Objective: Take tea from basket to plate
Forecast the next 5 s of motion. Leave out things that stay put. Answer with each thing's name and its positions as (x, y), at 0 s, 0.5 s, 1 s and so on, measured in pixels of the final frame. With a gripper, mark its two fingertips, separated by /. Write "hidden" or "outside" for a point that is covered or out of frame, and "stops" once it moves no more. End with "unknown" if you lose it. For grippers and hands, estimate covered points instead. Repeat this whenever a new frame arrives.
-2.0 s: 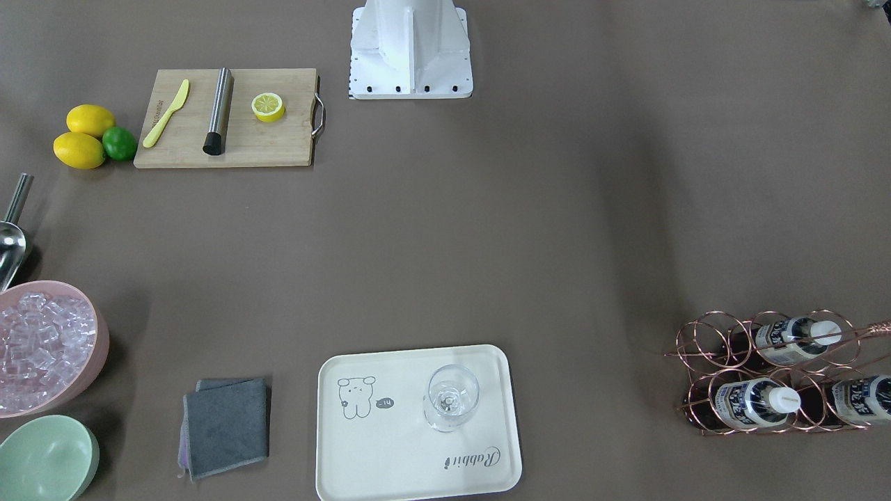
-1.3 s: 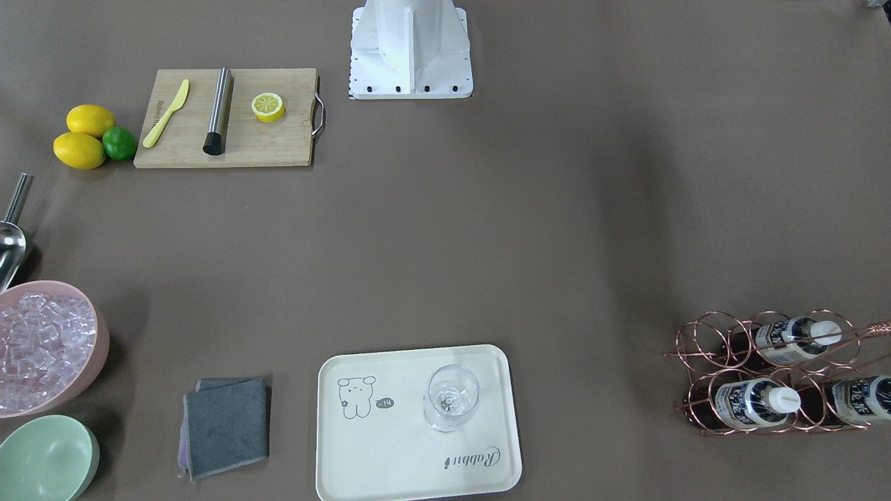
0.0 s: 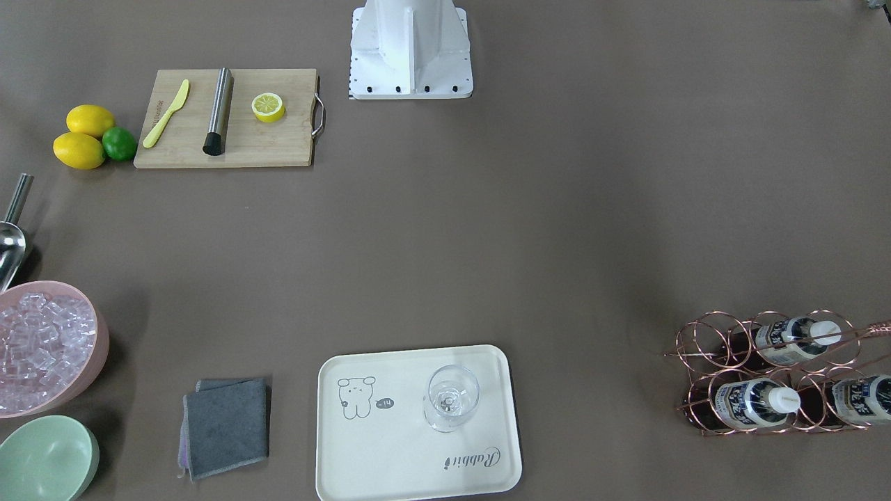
copper wire basket: (782, 372) (782, 372) (782, 372) (782, 372) (782, 372) (780, 365) (776, 350) (772, 335) (727, 302) (648, 254) (570, 206)
white-capped tea bottle: (742, 404) (742, 404) (742, 404) (742, 404) (742, 404) (740, 397) (734, 384) (729, 371) (684, 338) (606, 290) (529, 242)
white-capped tea bottle: (784, 342) (784, 342) (784, 342) (784, 342) (784, 342) (782, 335) (779, 319) (776, 303) (730, 271) (651, 224) (571, 178)
white-capped tea bottle: (853, 401) (853, 401) (853, 401) (853, 401) (853, 401) (853, 394) (851, 380) (850, 365) (804, 330) (723, 276) (642, 222)
robot's left gripper: outside outside outside outside outside/(890, 317) outside outside outside/(889, 279) (792, 204)/(781, 187) (720, 169)/(711, 154) (624, 151)/(617, 136)

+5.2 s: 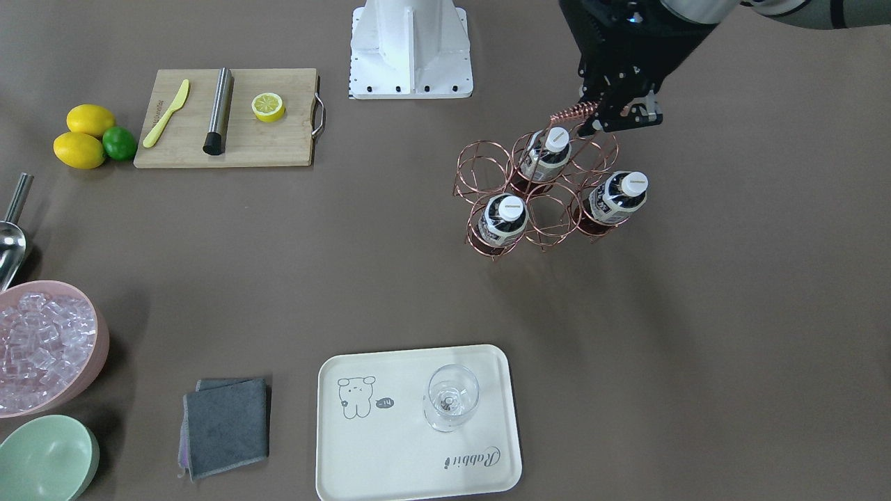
copper wire basket: (540, 188) (486, 189) (451, 196) (433, 202) (427, 197) (422, 192) stops
white-capped tea bottle: (500, 224) (450, 225) (415, 232) (396, 236) (389, 229) (382, 222) stops
white-capped tea bottle: (542, 160) (488, 162) (454, 171) (435, 176) (429, 169) (424, 162) stops
white-capped tea bottle: (611, 202) (556, 203) (521, 209) (503, 212) (496, 206) (488, 200) stops
robot's left gripper: (586, 140)/(579, 125) (521, 130)/(515, 116) (483, 130)/(477, 115) (450, 134)/(445, 120) (440, 143)/(436, 129) stops
robot's right gripper: outside outside outside outside outside outside outside outside (31, 188)/outside (211, 180)/(152, 176) (348, 183)/(291, 171)

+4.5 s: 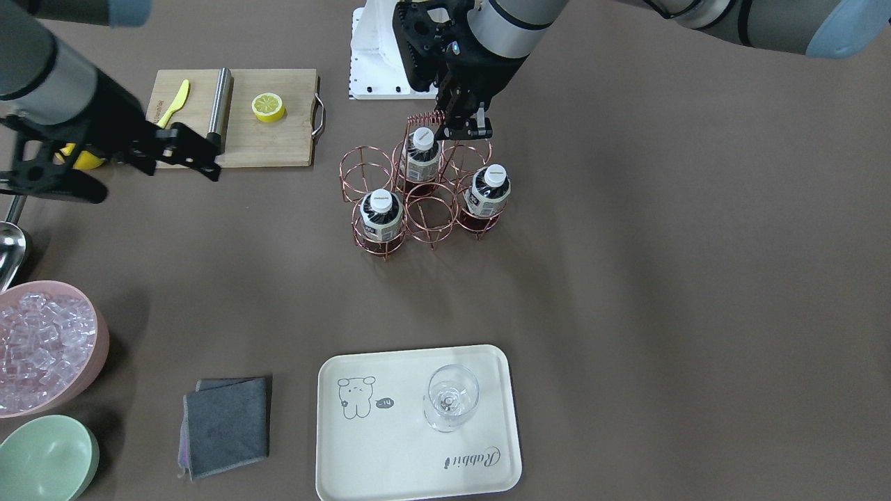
copper wire basket: (420, 191) (420, 191) (420, 191) (420, 192) (420, 192) (420, 192) (420, 192) (420, 189) (427, 189) (451, 200) (483, 210)
white-capped tea bottle: (380, 220) (380, 221) (380, 221) (380, 220) (377, 218) (366, 211) (355, 208) (349, 235) (347, 273) (356, 338) (365, 393)
white-capped tea bottle: (420, 159) (420, 159) (420, 159) (419, 160) (418, 160) (418, 160) (418, 160) (421, 158) (430, 161) (454, 173) (487, 185)
white-capped tea bottle: (484, 196) (484, 196) (484, 196) (483, 195) (482, 195) (482, 195) (482, 195) (484, 196) (494, 200) (524, 211) (561, 223)
robot's left gripper: (439, 142)/(435, 128) (438, 141)/(434, 127) (436, 140)/(432, 126) (439, 144)/(435, 130) (441, 146)/(438, 132) (441, 147)/(438, 133) (440, 145)/(437, 131) (439, 139)/(436, 125) (443, 132)/(440, 118) (483, 128)/(478, 113) (557, 125)/(550, 109)
robot's right gripper: (220, 179)/(162, 174) (351, 184)/(295, 171) (402, 209)/(346, 193) (409, 211)/(357, 196) (392, 204)/(366, 197) (361, 190)/(341, 185) (332, 184)/(311, 177) (322, 224)/(298, 219) (338, 300)/(311, 301) (348, 362)/(322, 367) (353, 379)/(328, 387)

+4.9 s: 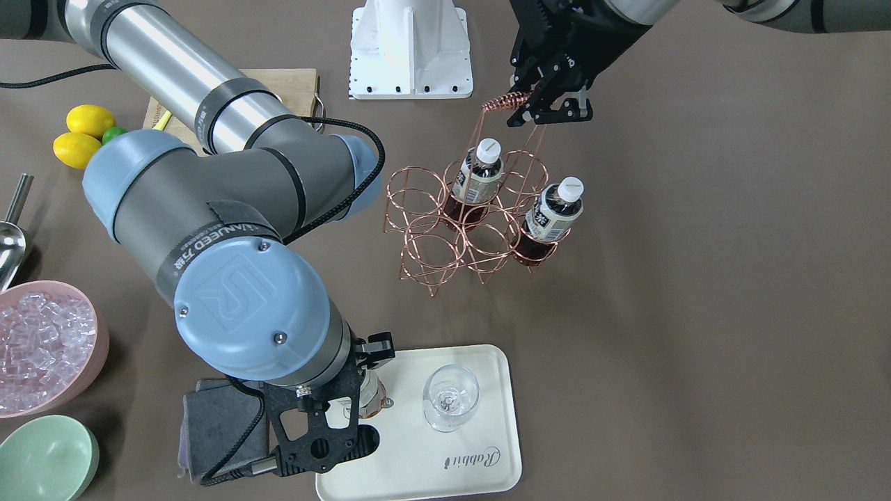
copper wire basket: (471, 209) (554, 219) (638, 230) (701, 261) (749, 306) (758, 324) (767, 342) (775, 359) (766, 360) stops
white-capped tea bottle: (475, 184) (557, 192) (640, 201) (704, 231) (756, 274) (765, 294) (774, 313) (781, 331) (768, 330) stops
white-capped tea bottle: (548, 221) (629, 232) (709, 243) (773, 279) (827, 331) (832, 350) (837, 369) (842, 386) (840, 380) stops
robot's left gripper: (544, 126)/(538, 110) (652, 137)/(644, 121) (751, 168)/(742, 153) (833, 216)/(822, 200) (886, 275)/(874, 258) outside outside outside outside outside/(876, 296) outside
robot's right gripper: (353, 377)/(328, 385) (361, 380)/(337, 389) (382, 369)/(328, 388) (317, 328)/(243, 356) (113, 254)/(39, 274) outside outside outside stops

